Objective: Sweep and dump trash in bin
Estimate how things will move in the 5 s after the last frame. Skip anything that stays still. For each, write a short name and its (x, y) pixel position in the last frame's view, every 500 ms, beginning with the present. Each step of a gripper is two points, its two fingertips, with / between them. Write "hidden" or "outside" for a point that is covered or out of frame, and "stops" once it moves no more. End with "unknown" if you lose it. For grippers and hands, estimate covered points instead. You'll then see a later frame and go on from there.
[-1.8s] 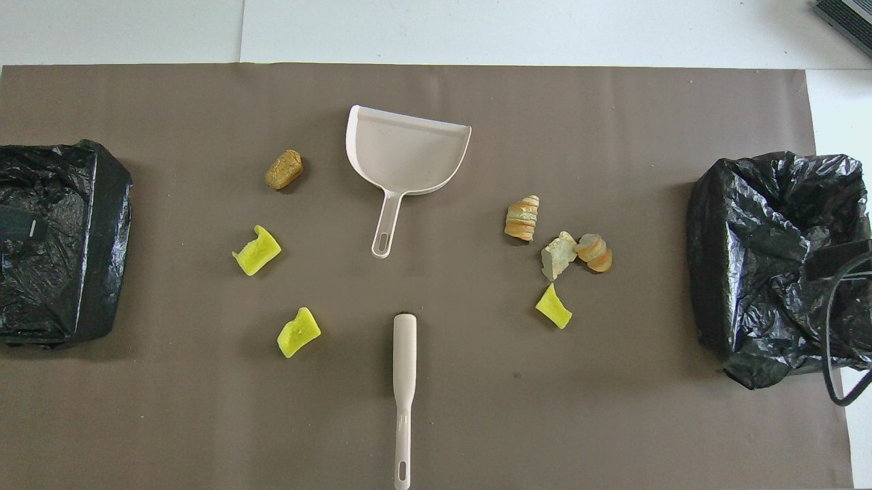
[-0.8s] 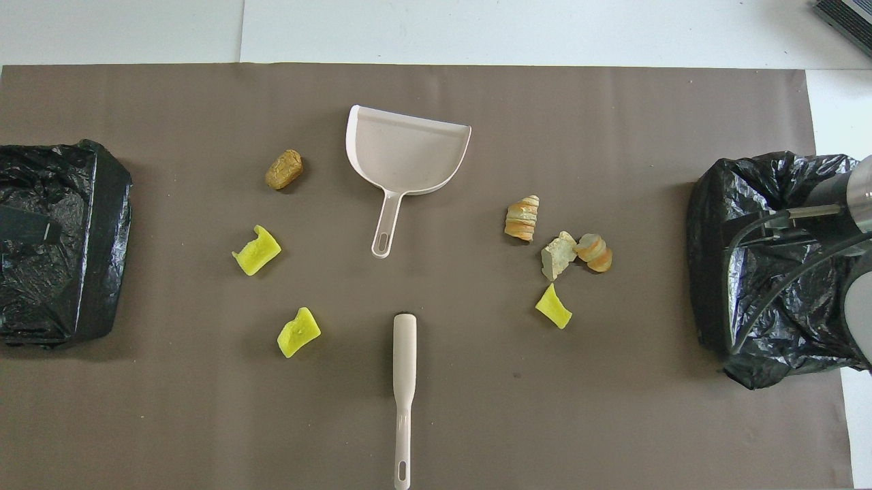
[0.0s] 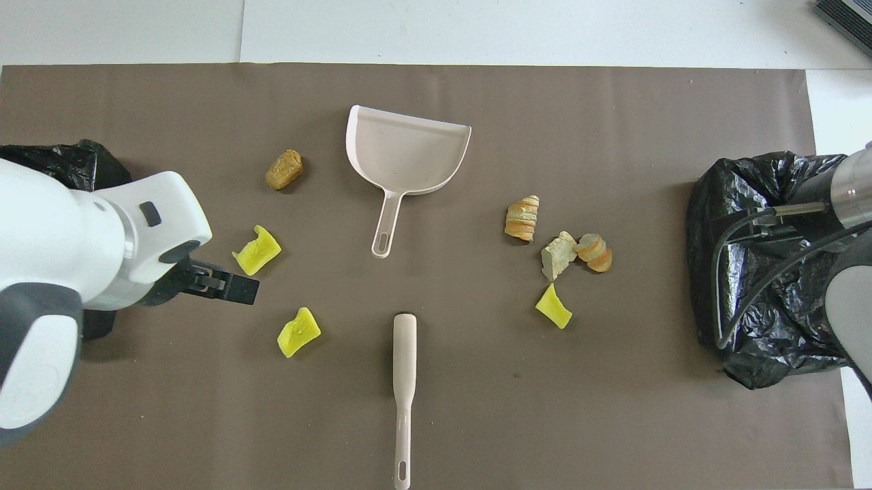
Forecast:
beige hand brush: (403, 389) (403, 389) (403, 389) (403, 389) (403, 391) (386, 386) (303, 334) (195, 261) (171, 184) (185, 139) (209, 135)
robot's left gripper: (252, 290)/(187, 274) (344, 353)/(283, 338) (405, 406)/(350, 394) (425, 431)/(378, 423) (415, 438)/(399, 436) (400, 443)/(385, 442) (309, 379)/(292, 381) (193, 311)/(176, 312) (166, 225)/(150, 224) (157, 183)/(143, 175) (172, 160)/(164, 147)
robot's right gripper: (785, 230)/(714, 235) (781, 233)/(711, 238) (775, 241)/(707, 248) (771, 246)/(703, 252) (769, 248)/(702, 256) (767, 246)/(700, 254) (748, 242)/(682, 247) (584, 219)/(528, 209) (461, 221)/(414, 206) (414, 235)/(366, 222) (407, 233)/(361, 221)

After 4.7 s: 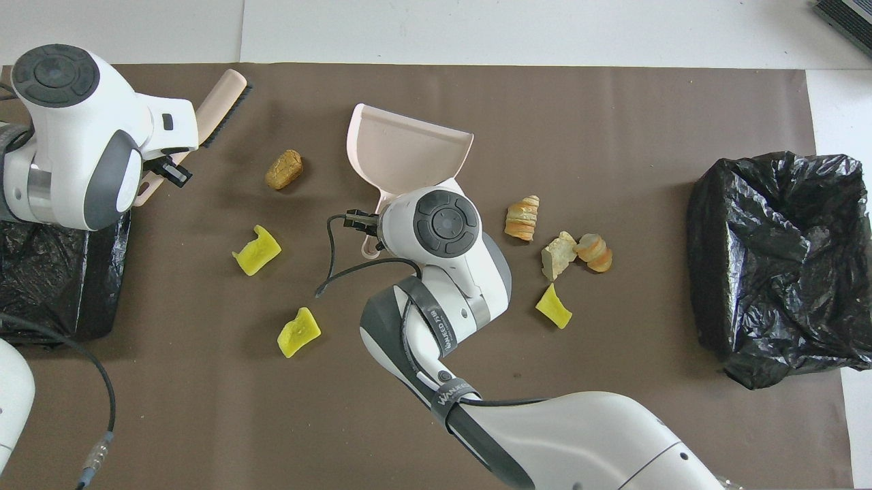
beige dustpan: (403, 159) (403, 159) (402, 162) (434, 198) (436, 287) (421, 339) (402, 332) (384, 329) stops
beige hand brush: (195, 129) (219, 139) (244, 149) (241, 176) (250, 236) (247, 253) (227, 243) (194, 296) (233, 322) (318, 344) (353, 339)
brown bread nugget: (283, 169) (283, 169) (283, 173) (280, 201) (284, 261) (286, 283) (286, 283) (286, 283) (288, 283) (356, 291) (405, 302)
yellow sponge scrap with a thin tail: (258, 252) (258, 252) (258, 252) (258, 252) (256, 292) (255, 313) (255, 313) (255, 313) (265, 314) (356, 331) (386, 324)
chunky yellow sponge scrap: (298, 332) (298, 332) (298, 332) (298, 332) (298, 332) (298, 332) (298, 332) (298, 332) (301, 333) (387, 357) (395, 357)
robot's left gripper: (171, 172)/(158, 163) (169, 158)/(164, 144) (201, 157)/(200, 143) (196, 170)/(197, 156) (201, 238)/(204, 224) (197, 261)/(197, 246) (175, 271)/(166, 259) (176, 342)/(161, 337) (230, 365)/(215, 364) (325, 391)/(310, 391) (357, 388)/(342, 387)
robot's right gripper: (408, 235)/(360, 224) (403, 230)/(367, 222) (405, 221)/(388, 220) (470, 252)/(453, 259) (510, 328)/(498, 344) (497, 352)/(492, 371) (471, 336)/(467, 353) (459, 334)/(455, 352) stops

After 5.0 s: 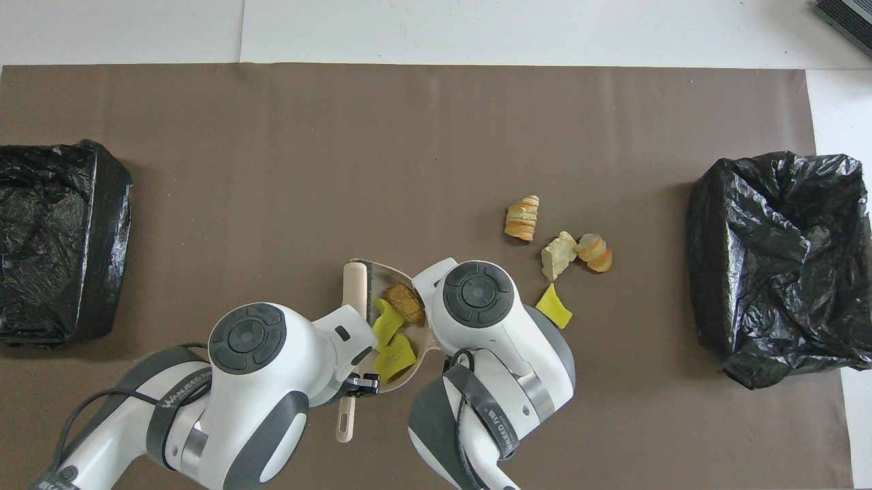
beige dustpan: (384, 328) (388, 325) (398, 313) (400, 318) (401, 318) (412, 314) (464, 285) (618, 240) (781, 245) (850, 262) (853, 256)
beige hand brush: (353, 339) (299, 313) (305, 316) (347, 330) (358, 365) (342, 383) (335, 400) (377, 422) (392, 429) stops
brown bread nugget: (405, 302) (406, 301) (417, 290) (421, 295) (421, 295) (429, 291) (486, 263) (642, 219) (802, 221) (834, 267) (794, 317)
yellow sponge scrap with a thin tail: (386, 324) (343, 313) (345, 306) (380, 309) (374, 310) (379, 306) (429, 277) (576, 232) (740, 244) (785, 279) (768, 302)
chunky yellow sponge scrap: (395, 357) (396, 355) (406, 345) (410, 350) (410, 350) (418, 347) (471, 323) (615, 286) (774, 292) (849, 311) (837, 320)
robot's left gripper: (357, 388)/(342, 387) (307, 361)/(292, 362) (313, 363)/(298, 364) (359, 379)/(343, 379) (376, 415)/(359, 417) (363, 432)/(346, 435) (349, 444)/(333, 447) (394, 473)/(378, 476) (407, 484)/(392, 486) (413, 489)/outside (418, 439)/(364, 434)
robot's right gripper: (458, 335)/(454, 352) (461, 332)/(457, 350) (472, 323)/(468, 341) (476, 327)/(472, 344) (476, 327)/(472, 344) (480, 325)/(476, 342) (551, 298)/(546, 317) (710, 258)/(704, 277) outside outside outside

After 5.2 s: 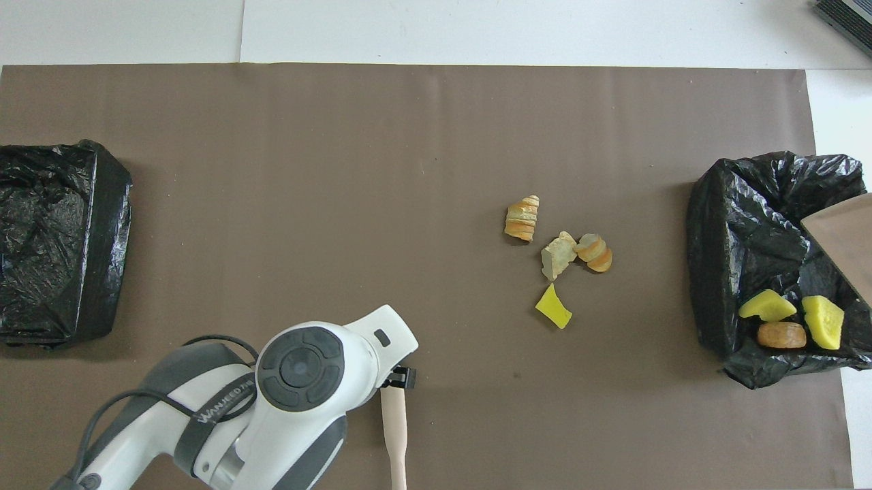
beige dustpan: (854, 246) (862, 215) (815, 214) (637, 211) (469, 208) (401, 209) (387, 218) stops
robot's left gripper: (396, 375)/(340, 368) (291, 257)/(225, 242) (153, 230)/(76, 209) (101, 233)/(20, 211) (95, 236)/(13, 213) (94, 239)/(12, 217) (95, 239)/(12, 217) (94, 234)/(12, 211) (134, 199)/(55, 178) (278, 200)/(215, 182) (377, 252)/(322, 240)
robot's right gripper: outside outside outside (703, 273)/(683, 284) (480, 280)/(461, 281) (391, 275)/(372, 274) (390, 281)/(371, 281) (438, 275)/(389, 273) (469, 355)/(407, 356) (445, 462)/(384, 469) (442, 482)/(387, 489)

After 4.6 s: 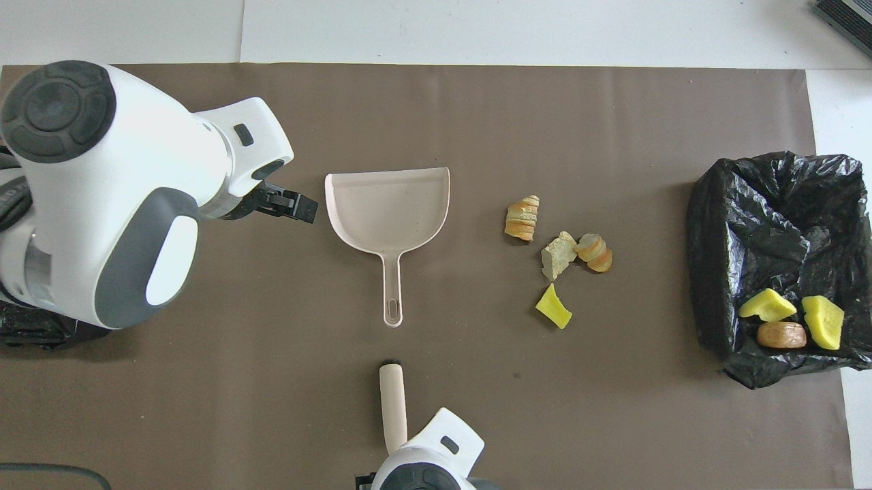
beige dustpan: (388, 218) (388, 218) (388, 219) (388, 215) (383, 205) (375, 205) (381, 224) (407, 255) (425, 273) (419, 270) (418, 270)
beige hand brush: (395, 433) (395, 433) (395, 433) (397, 435) (420, 433) (484, 400) (590, 320) (646, 259) (569, 259) (496, 278) (496, 284)
striped croissant piece: (522, 218) (522, 218) (522, 218) (522, 218) (522, 218) (522, 218) (522, 218) (521, 218) (514, 216) (458, 219) (441, 219)
pale bread chunk: (557, 255) (557, 255) (557, 255) (557, 255) (557, 255) (557, 255) (557, 255) (552, 255) (509, 257) (442, 249) (414, 251)
small round striped pastry: (594, 252) (594, 252) (594, 252) (594, 252) (594, 252) (594, 252) (594, 252) (588, 252) (544, 258) (462, 273) (430, 283)
robot's left gripper: (305, 212)/(244, 196) (397, 263)/(345, 253) (408, 281)/(365, 279) (393, 277)/(377, 277) (370, 264)/(353, 259) (329, 258)/(316, 246) (324, 269)/(315, 254) (340, 282)/(335, 266) (354, 296)/(351, 279) stops
robot's right gripper: (442, 472)/(383, 479) (438, 488)/outside outside outside outside (493, 467)/(477, 468) (603, 377)/(586, 376) (669, 302)/(654, 304) (589, 303)/(575, 306) (504, 328)/(491, 330) (509, 346)/(496, 348)

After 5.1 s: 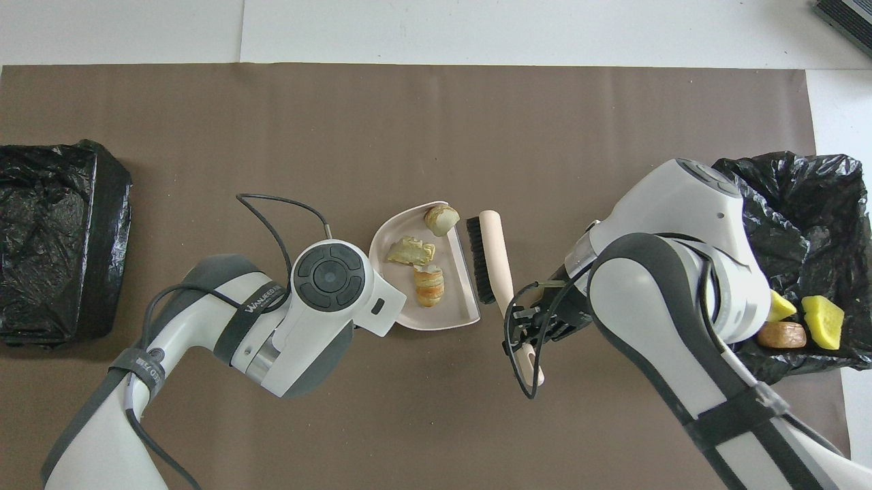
beige dustpan: (418, 270) (418, 270) (418, 270) (420, 271) (439, 289) (425, 294) (412, 299) (408, 298) (403, 286) stops
beige hand brush: (500, 284) (494, 278) (488, 272) (515, 288) (591, 346) (553, 358) (507, 365) (468, 363) (460, 357) (490, 362) (458, 388)
striped croissant piece: (440, 219) (442, 229) (444, 239) (436, 258) (458, 279) (448, 282) (435, 284) (421, 286) (418, 278) stops
pale bread chunk: (411, 252) (411, 249) (411, 246) (404, 258) (424, 275) (414, 276) (403, 276) (393, 279) (388, 269) stops
small round striped pastry: (428, 284) (427, 284) (427, 284) (424, 294) (442, 314) hidden hidden hidden (406, 318) stops
yellow sponge wedge with green backing: hidden hidden hidden hidden (553, 308) (516, 303) (477, 300) (444, 299) (435, 287) (459, 283) (470, 287)
robot's left gripper: (348, 295)/(344, 279) (348, 295)/(345, 279) (348, 294)/(345, 278) (349, 294)/(345, 278) (366, 308)/(364, 291) (365, 307)/(364, 290) (341, 306)/(342, 289) (336, 306)/(337, 289) (330, 295)/(330, 278) stops
robot's right gripper: (522, 347)/(509, 348) (582, 308)/(569, 314) (518, 319)/(505, 324) (534, 346)/(519, 349) (606, 406)/(590, 405) (602, 420)/(587, 420) (515, 424)/(502, 424) (473, 427)/(461, 428) (472, 422)/(459, 423) (511, 425)/(496, 429) (474, 453)/(459, 456)

